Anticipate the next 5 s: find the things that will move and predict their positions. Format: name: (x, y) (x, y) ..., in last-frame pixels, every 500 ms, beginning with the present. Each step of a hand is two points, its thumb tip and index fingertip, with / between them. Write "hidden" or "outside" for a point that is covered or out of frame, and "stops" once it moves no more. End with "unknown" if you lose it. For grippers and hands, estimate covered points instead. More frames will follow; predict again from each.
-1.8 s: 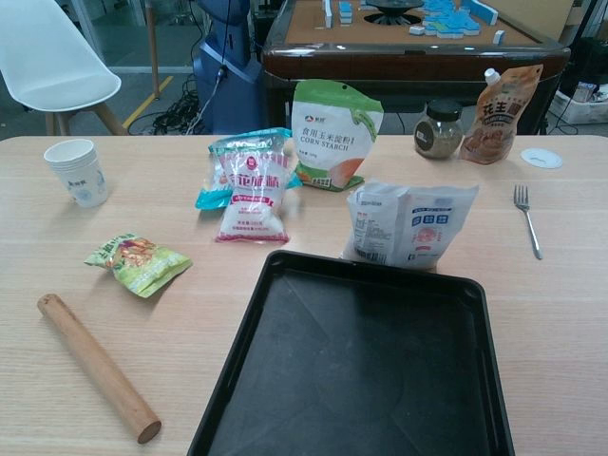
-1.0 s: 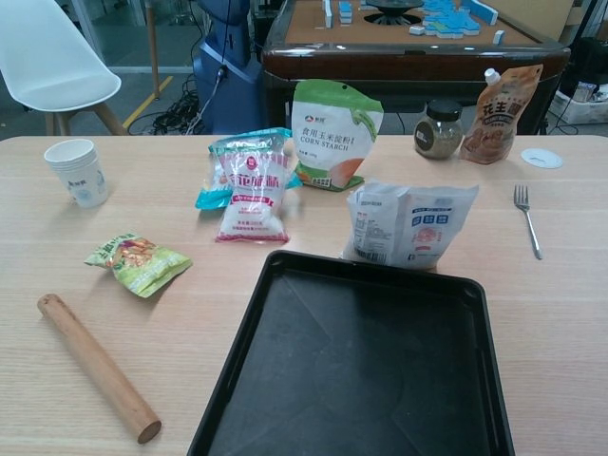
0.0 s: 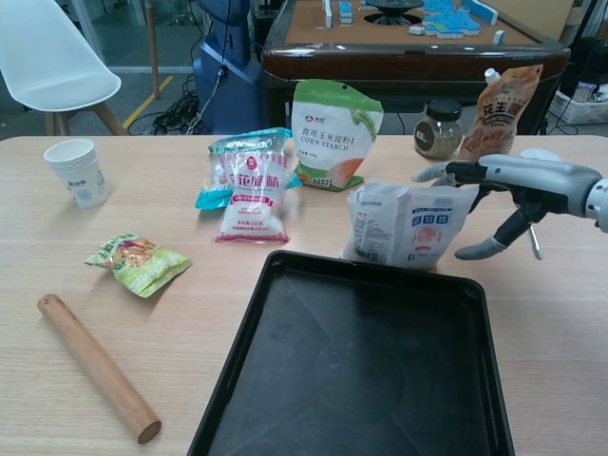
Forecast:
white bag with blue print: (406, 225) (406, 225) (402, 224) (399, 209) (413, 180) (424, 162) (427, 172) (415, 199) (412, 216) (421, 219) (425, 210)
right robot hand: (457, 255)/(414, 179) (421, 264)/(391, 191) (408, 263)/(382, 208) (406, 241)/(389, 196) (423, 211)/(407, 169) (444, 189)/(425, 145) (454, 175)/(421, 142) (427, 193)/(393, 177) (414, 204)/(378, 199) (424, 208)/(388, 204) (429, 201)/(395, 197)

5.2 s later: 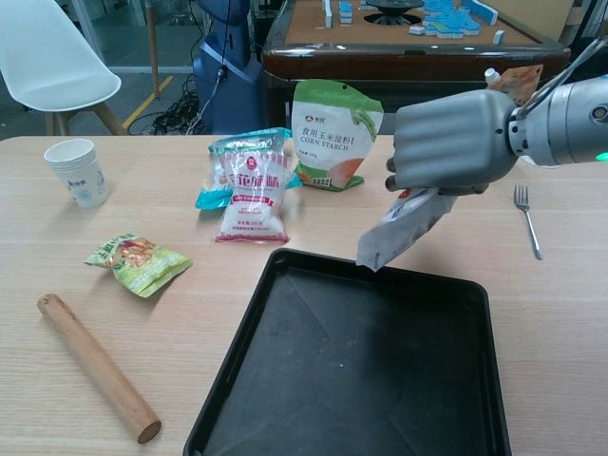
white bag with blue print: (423, 199) (405, 216) (399, 219) (408, 215) (409, 201) (412, 188) (406, 160) (392, 173) (364, 195) (374, 218) (378, 227)
black baking tray: (358, 368) (358, 368) (358, 368) (357, 370) (357, 370) (357, 370) (357, 370) (357, 370) (354, 373) (353, 376) (353, 380)
right robot hand: (427, 190)/(393, 184) (411, 204)/(377, 204) (407, 205)/(374, 204) (415, 201)/(382, 200) (418, 188)/(384, 188) (434, 191)/(396, 171) (429, 171)/(413, 135) (411, 180)/(400, 146) (384, 207)/(382, 173) (388, 231)/(397, 194) (427, 206)/(409, 190)

